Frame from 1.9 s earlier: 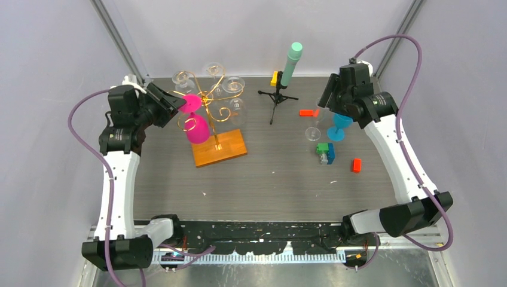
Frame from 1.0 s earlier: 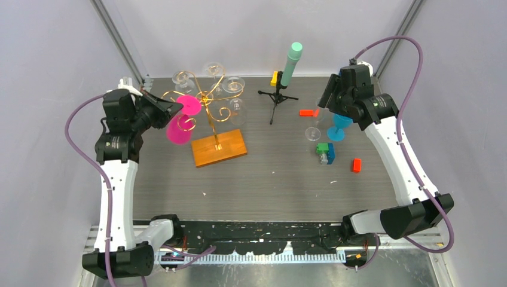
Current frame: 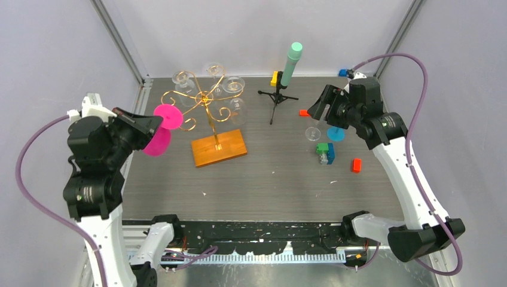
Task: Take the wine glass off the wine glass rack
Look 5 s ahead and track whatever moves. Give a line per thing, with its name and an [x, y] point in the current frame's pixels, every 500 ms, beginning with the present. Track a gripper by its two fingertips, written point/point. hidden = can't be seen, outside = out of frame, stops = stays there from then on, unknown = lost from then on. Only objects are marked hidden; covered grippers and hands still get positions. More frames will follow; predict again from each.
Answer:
pink wine glass: [162, 133] [195, 129] [218, 116] [237, 104] [241, 100] [256, 96] [282, 94] [308, 107] [306, 127] [300, 125] [297, 124]
robot's left gripper: [159, 117]/[159, 117] [180, 117]/[180, 117] [204, 98]/[203, 98] [206, 86]/[206, 86] [211, 84]/[211, 84] [219, 87]/[207, 74] [214, 103]/[211, 95] [192, 104]/[207, 102] [180, 108]/[200, 106] stops
robot's right gripper: [309, 111]/[327, 117] [297, 115]/[311, 122] [277, 127]/[286, 133] [274, 112]/[272, 116] [267, 105]/[261, 107] [272, 101]/[272, 101] [295, 96]/[295, 96] [307, 109]/[307, 109] [300, 125]/[300, 125] [292, 122]/[292, 122] [287, 119]/[289, 119]

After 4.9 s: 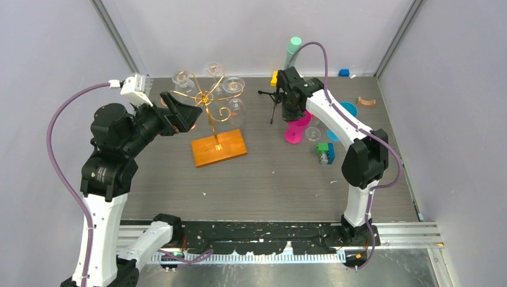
robot's left gripper: [179, 111]/[200, 108] [179, 112]/[200, 109] [159, 110]/[184, 106] [158, 110]/[183, 106] [158, 111]/[184, 107] stops
robot's right gripper: [288, 121]/[289, 121] [283, 116]/[291, 116] [272, 103]/[285, 104] [253, 79]/[261, 87] [241, 78]/[247, 87] [238, 80]/[241, 85] stops

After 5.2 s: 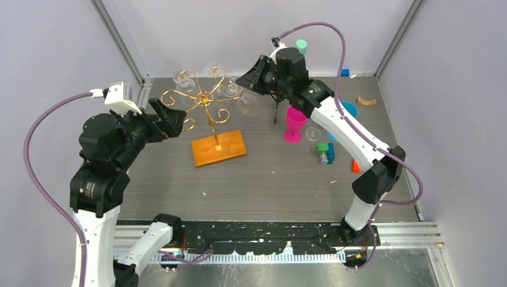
clear wine glass: [242, 98] [246, 103] [237, 102] [231, 99] [243, 90] [257, 90] [266, 103] [267, 126] [262, 135] [264, 133] [266, 134]
robot's left gripper: [160, 114]/[185, 110] [160, 115]/[185, 111] [160, 115]/[185, 111] [160, 115]/[185, 111] [169, 116]/[193, 114] [203, 114]/[219, 119] [226, 109]/[238, 120] [253, 112]/[262, 131] [265, 114]/[271, 124] [271, 120]/[273, 124] [272, 121]/[272, 121]
robot's right gripper: [237, 83]/[238, 83] [242, 85]/[243, 86] [233, 85]/[234, 86] [227, 84]/[227, 84] [235, 69]/[236, 69] [253, 69]/[254, 69] [271, 86]/[271, 87] [276, 107]/[276, 108] [273, 110]/[274, 111] [276, 108]/[276, 109] [275, 99]/[276, 113]

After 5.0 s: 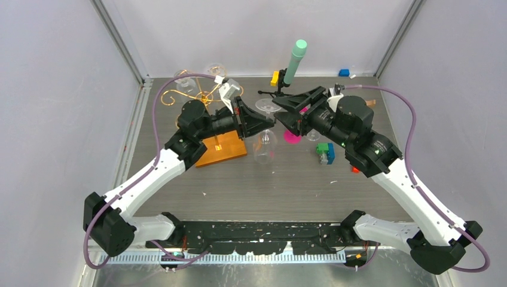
clear wine glass: [266, 134] [252, 109] [247, 97] [248, 94] [247, 95] [256, 94] [280, 98] [309, 115] [315, 144] [322, 152] [343, 149]
green, blue and grey toy bricks: [326, 153] [326, 153] [326, 153] [326, 153] [326, 153] [326, 153] [326, 153] [326, 153] [326, 153] [331, 152] [349, 150]
robot's left gripper: [272, 121]/[272, 122] [252, 91]/[253, 91] [241, 78]/[242, 78] [241, 77]/[241, 77] [239, 78]/[239, 78] [235, 89]/[238, 81] [234, 101]/[245, 105] [214, 106]/[232, 117] [210, 112]/[231, 122] [205, 115]/[228, 123] [201, 118]/[224, 127]
robot's right gripper: [275, 99]/[276, 112] [291, 107]/[294, 121] [278, 104]/[278, 115] [267, 105]/[266, 115] [262, 105]/[262, 106] [269, 104]/[269, 104] [293, 95]/[293, 95] [315, 115]/[316, 115] [311, 149]/[312, 149] [313, 146]/[314, 147] [338, 142]/[339, 142]

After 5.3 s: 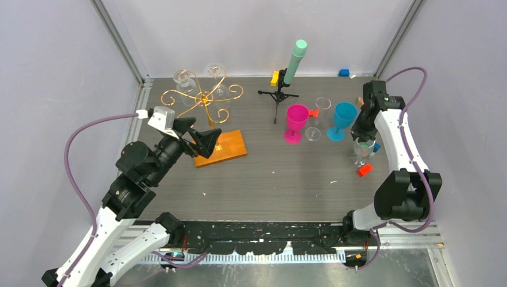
clear wine glass: [362, 150] [366, 136] [364, 127] [364, 124] stops
green, blue and grey toy bricks: [368, 149] [378, 144] stops
robot's left gripper: [197, 118]/[221, 128] [194, 118]/[218, 128] [193, 118]/[218, 128] [190, 117]/[216, 124] [186, 99]/[215, 103] [172, 82]/[197, 75] [155, 74]/[166, 65] [172, 77]/[176, 69] [175, 79]/[177, 74] [176, 77]/[177, 74] [177, 75]/[177, 73]
robot's right gripper: [357, 141]/[357, 141] [362, 123]/[363, 124] [362, 114]/[363, 115] [360, 109]/[368, 115] [363, 93]/[373, 101] [360, 96]/[369, 106] [347, 115]/[354, 122] [335, 120]/[343, 126] stops

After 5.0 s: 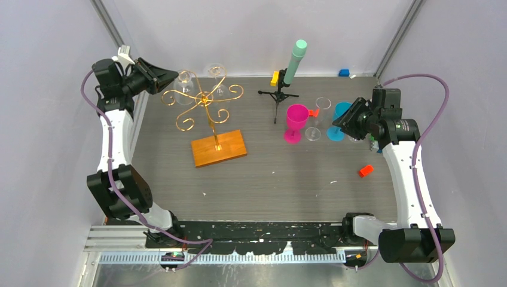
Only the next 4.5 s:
clear wine glass: [185, 88] [184, 86] [183, 83] [184, 81] [186, 79] [188, 79] [190, 79] [191, 79] [191, 82] [189, 84]
robot's left gripper: [177, 75]/[177, 73] [178, 74]/[178, 73] [176, 68]/[176, 68] [178, 65]/[178, 65] [177, 64]/[177, 64] [181, 63]/[181, 63] [185, 65]/[185, 65] [186, 63]/[186, 63] [188, 67]/[188, 66] [186, 68]/[186, 68]

